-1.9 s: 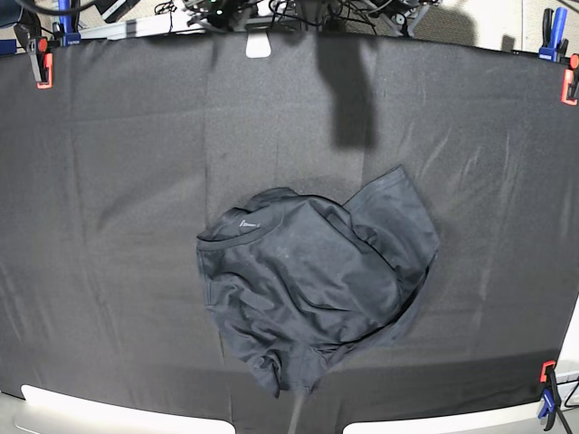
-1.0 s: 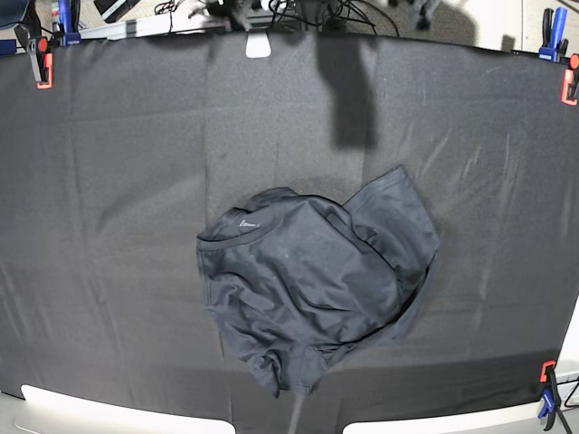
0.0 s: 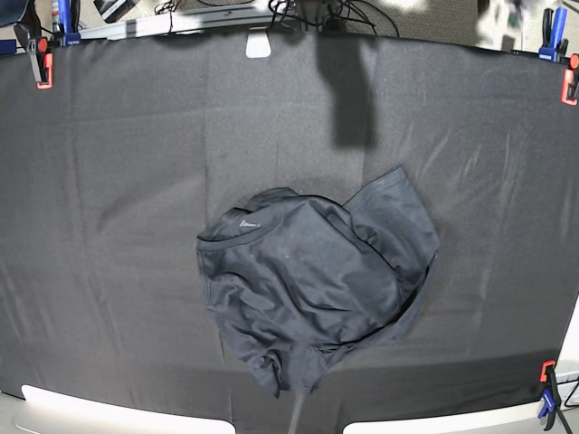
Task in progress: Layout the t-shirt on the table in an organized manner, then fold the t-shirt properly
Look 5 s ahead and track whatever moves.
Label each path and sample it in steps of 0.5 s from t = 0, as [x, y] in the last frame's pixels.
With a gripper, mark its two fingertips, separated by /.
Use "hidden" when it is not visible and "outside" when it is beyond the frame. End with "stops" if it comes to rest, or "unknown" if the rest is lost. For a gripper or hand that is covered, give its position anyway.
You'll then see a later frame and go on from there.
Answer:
dark grey t-shirt: [317, 275] [317, 275] [317, 275] [317, 275] [317, 275] [317, 276] [317, 282] stops
robot's left gripper: [494, 26]/[481, 22] [513, 115]/[499, 109] [519, 126]/[505, 119] [519, 125]/[505, 118] [521, 133]/[507, 126] [521, 133]/[507, 126] [520, 132]/[506, 125] [505, 139]/[490, 132] [419, 167]/[405, 159] stops
robot's right gripper: outside [203, 65]/[185, 81] [275, 117]/[263, 137] [291, 186]/[276, 213] [329, 204]/[322, 225] [315, 245]/[315, 246] [265, 371]/[264, 371] [114, 399]/[113, 399] [236, 271]/[216, 291] [247, 254]/[233, 272] [234, 332]/[234, 333]

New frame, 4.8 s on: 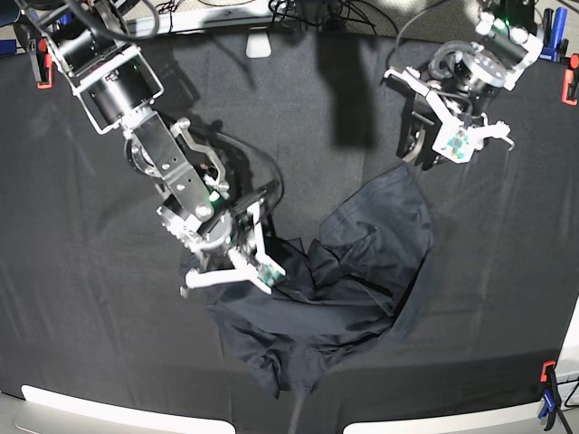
dark grey t-shirt: [318, 287] [319, 287] [321, 287] [311, 295] [299, 306] [286, 314] [279, 318] [279, 318] [280, 316] [283, 317] [293, 317]
robot's left gripper: [419, 168]/[405, 160] [419, 163]/[405, 155] [419, 148]/[406, 141] [419, 148]/[406, 141] [419, 148]/[406, 141] [419, 147]/[405, 140] [430, 218]/[410, 211] [402, 256]/[384, 251] [405, 248]/[390, 237] [403, 243]/[394, 237] [433, 258]/[433, 258]
robot's right gripper: [247, 273]/[246, 273] [241, 308]/[232, 317] [274, 245]/[262, 259] [257, 258]/[256, 259] [222, 366]/[221, 367] [143, 405]/[142, 405] [123, 400]/[123, 400] [115, 328]/[114, 328] [112, 327]/[111, 327] [112, 328]/[111, 328] [94, 358]/[93, 359]

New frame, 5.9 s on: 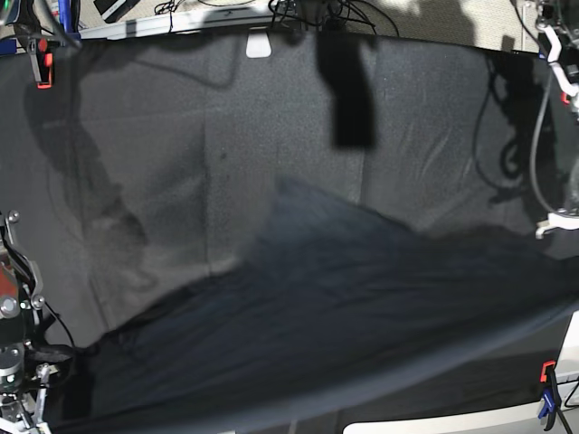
dark grey t-shirt: [312, 318] [318, 288] [312, 261] [344, 194] [344, 194] [344, 194] [344, 194] [344, 194] [353, 203] [375, 226] [374, 251]
robot's right gripper: outside [25, 384]/[25, 385] outside [3, 342]/[2, 343] [112, 320]/[92, 330] [215, 202]/[207, 222] [220, 188]/[214, 207] [244, 170]/[238, 191] [246, 226]/[245, 228] [231, 334]/[230, 335] [198, 406]/[196, 407]

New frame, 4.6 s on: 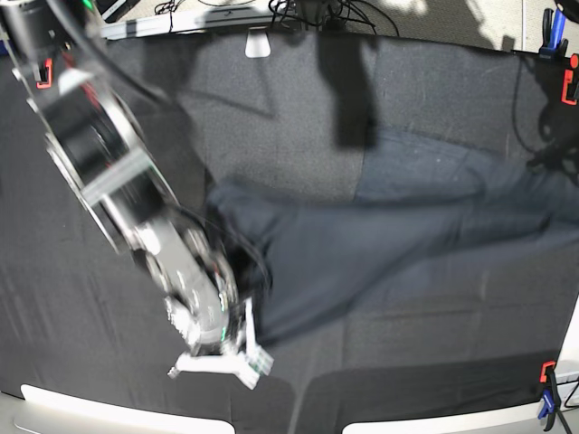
dark grey t-shirt: [380, 231] [373, 252] [366, 259] [373, 255] [367, 262] [363, 264] [362, 264] [362, 264] [363, 265] [364, 265] [364, 271]
robot's left gripper: outside outside outside outside outside [568, 217]/[546, 216] [466, 195]/[441, 182] [401, 172]/[378, 152] [387, 176]/[366, 155] [367, 162]/[348, 140] [425, 232]/[424, 232]
robot's right gripper: [225, 350]/[224, 351] [192, 406]/[191, 407] [208, 396]/[188, 404] [199, 377]/[178, 385] [147, 300]/[127, 309] [178, 224]/[158, 237] [187, 181]/[167, 195] [183, 185]/[163, 199] [178, 187]/[158, 201] [164, 197]/[143, 210] [164, 198]/[143, 211]

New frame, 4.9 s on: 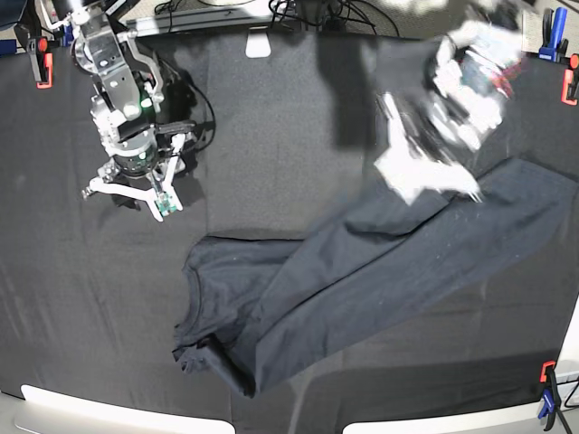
dark grey t-shirt: [365, 266] [368, 290] [386, 310] [382, 303] [376, 299] [376, 299] [375, 294] [379, 279] [389, 271] [387, 281] [387, 285]
robot's left gripper: [405, 195]/[403, 195] [485, 359]/[484, 358] outside outside [520, 422]/[503, 418] [538, 372]/[520, 365] [549, 282]/[532, 276] [563, 267]/[546, 262] [554, 262]/[537, 257] [554, 260]/[537, 256] [552, 247]/[535, 243]
robot's right gripper: [164, 198]/[143, 210] [181, 197]/[160, 209] [208, 201]/[185, 212] [209, 201]/[186, 212] [241, 220]/[223, 239] [243, 235]/[234, 257] [236, 248]/[235, 249] [183, 187]/[183, 188] [217, 299]/[217, 300] [247, 355]/[240, 359] [259, 381]/[240, 391]

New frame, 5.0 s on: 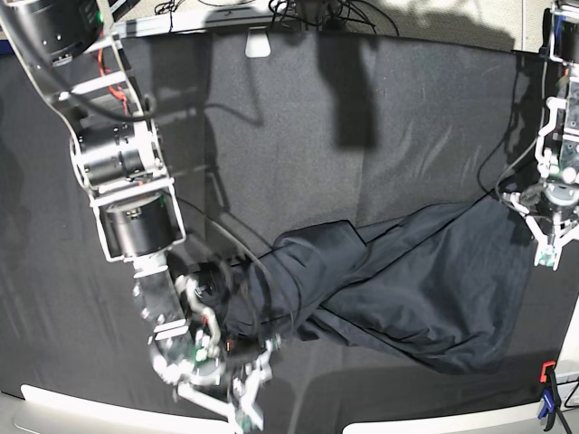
dark grey t-shirt: [387, 285] [387, 285] [387, 285] [387, 285] [387, 284] [387, 281] [373, 265] [348, 242] [329, 215] stops
robot's left gripper: [552, 247]/[535, 243] [552, 248]/[535, 243] [552, 250]/[535, 246] [552, 250]/[535, 246] [552, 250]/[535, 246] [551, 248]/[534, 244] [545, 223]/[528, 217] [526, 208]/[512, 198] [553, 198]/[539, 187] [523, 158]/[509, 148] [509, 117]/[496, 111]
robot's right gripper: [259, 381]/[240, 391] [263, 290]/[245, 300] [247, 273]/[230, 278] [258, 268]/[240, 273] [270, 281]/[269, 281] [282, 309]/[281, 309] [244, 231]/[243, 232] [159, 169]/[158, 169] [87, 150]/[86, 151] [94, 144]/[78, 152] [98, 155]/[81, 163]

